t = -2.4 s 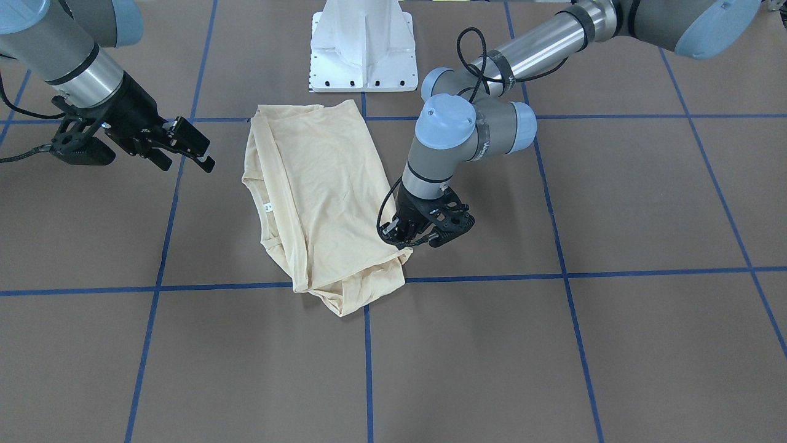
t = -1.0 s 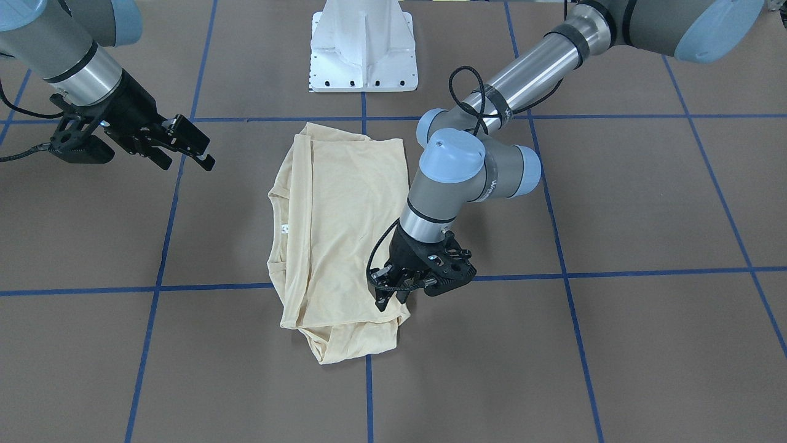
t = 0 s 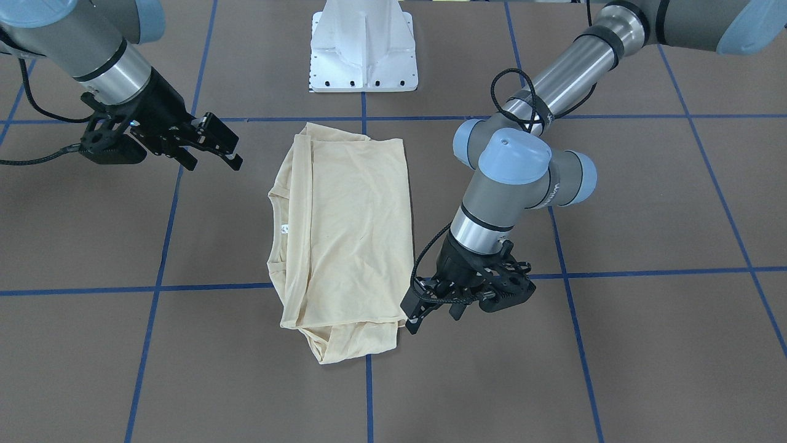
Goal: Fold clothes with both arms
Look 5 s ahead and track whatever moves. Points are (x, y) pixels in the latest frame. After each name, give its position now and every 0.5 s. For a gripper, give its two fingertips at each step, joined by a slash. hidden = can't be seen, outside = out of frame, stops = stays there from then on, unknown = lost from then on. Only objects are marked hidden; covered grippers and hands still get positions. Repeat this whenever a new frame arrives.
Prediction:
robot's left gripper: (451, 318)/(411, 329) (487, 292)/(450, 303) (499, 253)/(462, 264) (502, 246)/(464, 256) (500, 246)/(463, 256) (493, 243)/(455, 252) (491, 242)/(453, 251) stops
robot's right gripper: (239, 166)/(197, 167) (288, 167)/(242, 170) (323, 151)/(278, 158) (324, 151)/(282, 157) (321, 151)/(281, 157) (318, 154)/(278, 159) (316, 156)/(277, 160) (311, 156)/(272, 160) (307, 158)/(267, 162) (295, 160)/(255, 163) (279, 160)/(238, 163)

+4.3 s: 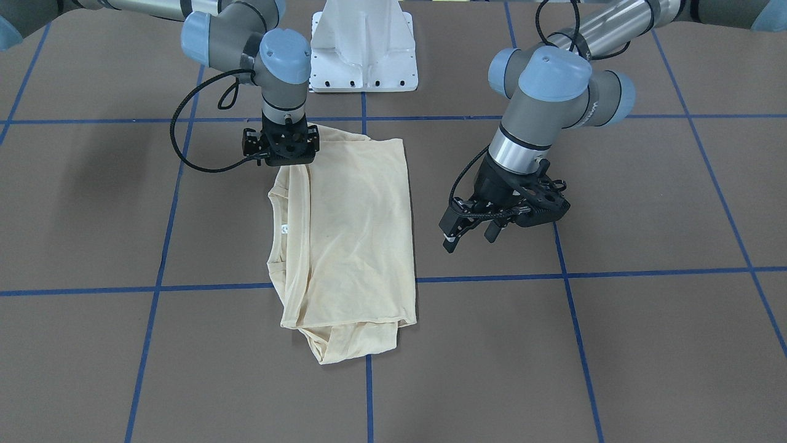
robot's left gripper: (487, 241)/(448, 250) (486, 241)/(448, 250) (486, 241)/(448, 249) (486, 241)/(447, 249) (482, 238)/(444, 245) (472, 232)/(432, 234) (466, 228)/(425, 228) (464, 227)/(422, 227) stops
robot's right gripper: (300, 160)/(260, 163) (286, 160)/(245, 163) (270, 163)/(228, 166) (285, 178)/(240, 183) (309, 222)/(265, 233) (311, 239)/(268, 251) (304, 241)/(261, 252) (297, 242)/(254, 253) (289, 246)/(246, 257) (268, 257)/(222, 268) (262, 259)/(213, 272)

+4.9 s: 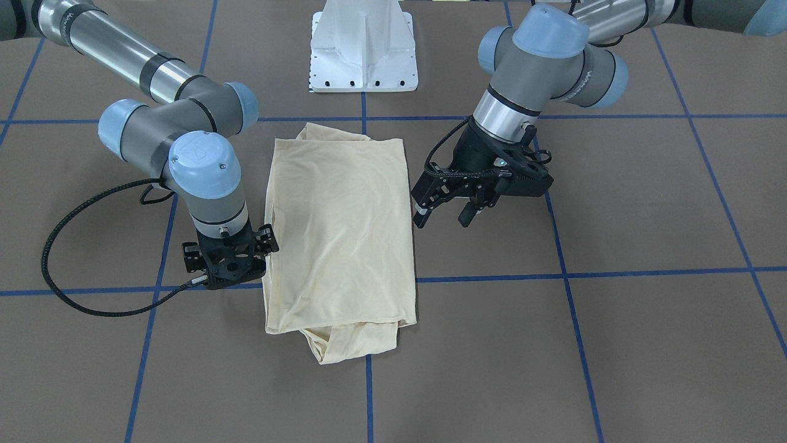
robot's left gripper: (460, 225)/(418, 225) (432, 196)/(392, 194) (411, 153)/(376, 155) (405, 142)/(373, 146) (412, 138)/(380, 145) (411, 136)/(379, 144) (403, 141)/(383, 146) (396, 143)/(386, 145) (397, 145)/(387, 147) (393, 146)/(392, 147) (390, 143)/(389, 143)
robot's right gripper: (261, 261)/(213, 273) (261, 241)/(211, 254) (239, 216)/(189, 227) (246, 187)/(197, 195) (253, 180)/(205, 188) (254, 179)/(206, 187) (254, 178)/(207, 186) (253, 179)/(206, 187) (253, 180)/(205, 188) (251, 181)/(204, 188) (270, 173)/(224, 176)

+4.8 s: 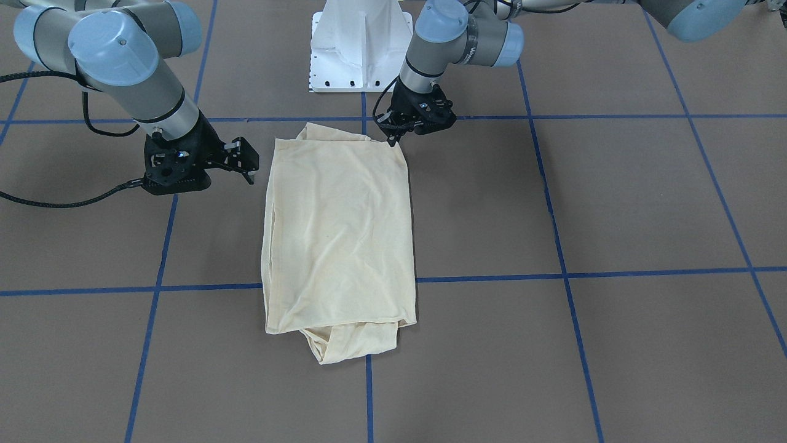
robot's right gripper: (251, 181)/(204, 187) (291, 161)/(248, 159) (309, 145)/(272, 135) (318, 139)/(283, 127) (323, 144)/(288, 133) (321, 149)/(287, 137) (318, 150)/(291, 141) (316, 150)/(293, 142) (315, 149)/(289, 140) stops

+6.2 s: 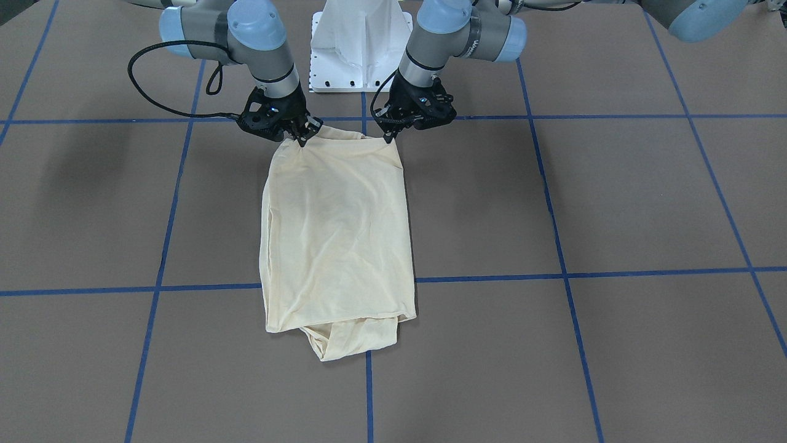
cream T-shirt: (337, 237) (339, 231) (339, 221) (338, 207) (339, 211) (340, 229) (341, 238) (343, 247) stops
robot's left gripper: (387, 141)/(387, 141) (380, 125)/(379, 125) (371, 105)/(370, 105) (370, 91)/(369, 91) (382, 113)/(381, 113) (400, 175)/(399, 175) (407, 226)/(406, 226) (406, 241)/(405, 241) (408, 246)/(407, 246) (405, 244)/(401, 245) (430, 244)/(401, 249)
robot's right gripper: (303, 144)/(301, 143) (301, 139)/(300, 139) (304, 119)/(302, 118) (303, 109)/(301, 108) (287, 142)/(286, 141) (289, 194)/(287, 194) (306, 242)/(304, 242) (303, 264)/(301, 263) (311, 274)/(309, 273) (317, 280)/(315, 279) (319, 294)/(288, 285)

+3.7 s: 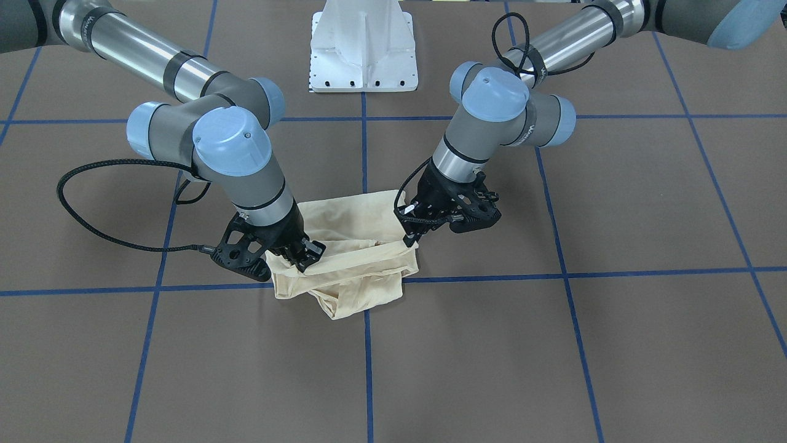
robot's left gripper: (408, 244)/(407, 244) (406, 245)/(405, 245) (409, 243)/(398, 245) (448, 240)/(411, 248) (495, 228)/(456, 235) (525, 229)/(485, 237) stops
robot's right gripper: (303, 267)/(301, 267) (315, 277)/(313, 276) (320, 283)/(309, 279) (325, 293)/(282, 282) (354, 266)/(307, 266) (380, 237)/(336, 248) (385, 237)/(344, 248) (389, 241)/(347, 252) (388, 240)/(345, 246) (379, 247)/(336, 251) (372, 256)/(329, 259)

